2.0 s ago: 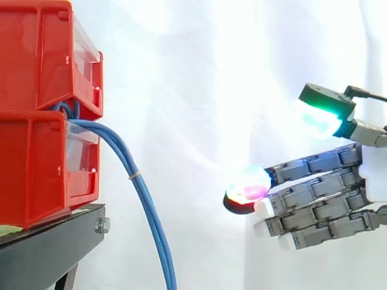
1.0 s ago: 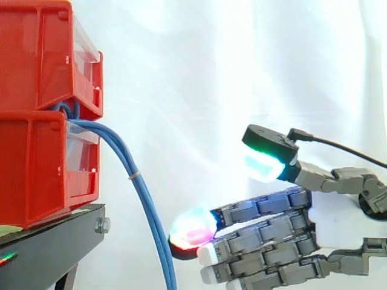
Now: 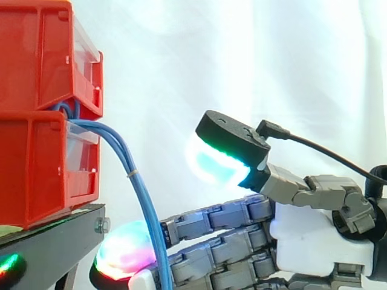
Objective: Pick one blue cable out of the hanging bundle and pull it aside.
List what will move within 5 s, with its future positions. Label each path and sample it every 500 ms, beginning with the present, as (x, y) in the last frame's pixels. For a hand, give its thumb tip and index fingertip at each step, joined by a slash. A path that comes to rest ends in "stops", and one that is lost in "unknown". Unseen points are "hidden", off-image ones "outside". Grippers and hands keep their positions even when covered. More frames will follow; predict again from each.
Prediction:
blue cable with yellow tie: (142, 189) (147, 188) (154, 185) (164, 184) (175, 181) (186, 177) (197, 174) (202, 167) (205, 161) (209, 159) (212, 159)
plain blue cable: (139, 193) (143, 190) (150, 188) (159, 187) (169, 184) (180, 180) (191, 177) (196, 170) (198, 163) (200, 159) (205, 159)
plain blue cable: (141, 192) (146, 190) (153, 188) (162, 187) (172, 184) (183, 180) (194, 177) (199, 170) (202, 164) (205, 161) (209, 161)
five-fingered robot hand: (198, 161)/(120, 246) (194, 153)/(123, 238) (175, 144)/(122, 212) (168, 145)/(120, 193) (168, 136)/(128, 183) (170, 126)/(138, 176) (172, 115)/(149, 168) (170, 103)/(153, 157) (169, 102)/(155, 146) (169, 117)/(157, 137) (169, 86)/(161, 143)

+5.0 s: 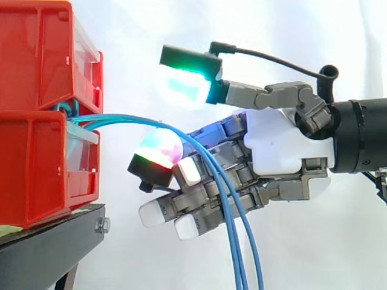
blue cable with yellow tie: (212, 159) (212, 157) (222, 140) (224, 134) (225, 131) (227, 129) (230, 126) (228, 124) (230, 118) (233, 115) (226, 121)
plain blue cable: (205, 159) (203, 155) (212, 140) (211, 133) (218, 130) (221, 124) (224, 123) (217, 122) (175, 144) (129, 179) (143, 180)
plain blue cable: (209, 161) (207, 158) (217, 142) (219, 136) (221, 133) (223, 130) (227, 128) (223, 125) (227, 120) (235, 117) (227, 123)
five-fingered robot hand: (169, 86)/(161, 143) (172, 119)/(161, 137) (178, 102)/(171, 123) (182, 96)/(174, 117) (197, 98)/(174, 115) (187, 71)/(177, 111) (194, 82)/(180, 108) (192, 84)/(181, 107) (199, 91)/(189, 99) (211, 100)/(199, 91) (208, 85)/(195, 99)

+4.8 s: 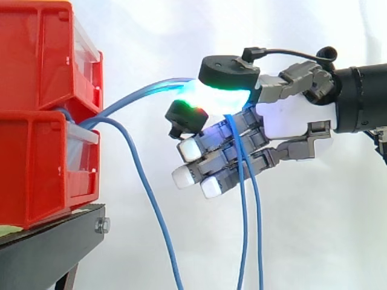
blue cable with yellow tie: (230, 120) (220, 122) (218, 128) (217, 139) (215, 146) (214, 146) (214, 144) (215, 140) (216, 137) (216, 139) (214, 150)
plain blue cable: (232, 121) (221, 126) (219, 131) (218, 139) (216, 143) (216, 143) (217, 141) (219, 139) (221, 136) (202, 146) (153, 174)
five-fingered robot hand: (211, 101)/(198, 94) (202, 60)/(191, 106) (196, 72)/(190, 114) (194, 100)/(193, 129) (193, 102)/(192, 137) (192, 105)/(190, 135) (192, 113)/(191, 133) (195, 112)/(192, 130) (198, 110)/(193, 126) (200, 115)/(196, 131) (203, 130)/(202, 148)

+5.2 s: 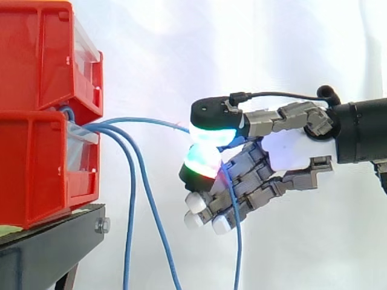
blue cable with yellow tie: (213, 154) (213, 156) (207, 157) (199, 159) (201, 158) (203, 154) (205, 149) (206, 144) (207, 135) (209, 141) (206, 180)
five-fingered robot hand: (204, 136)/(204, 155) (205, 132)/(203, 159) (198, 131)/(199, 164) (189, 131)/(193, 170) (188, 129)/(191, 162) (188, 133)/(190, 158) (189, 135)/(190, 155) (190, 127)/(192, 149) (191, 113)/(195, 138) (192, 126)/(199, 149) (205, 171)/(212, 190)

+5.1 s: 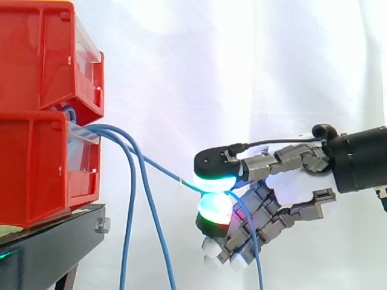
blue cable with yellow tie: (204, 192) (200, 178) (199, 164) (216, 171) (216, 166) (207, 162) (206, 169) (211, 187) (203, 180) stops
five-fingered robot hand: (209, 184)/(215, 203) (209, 170)/(213, 186) (206, 155)/(211, 170) (229, 162)/(235, 178) (223, 156)/(230, 172) (211, 153)/(219, 169) (211, 160)/(218, 176) (216, 179)/(222, 196) (209, 172)/(214, 190) stops

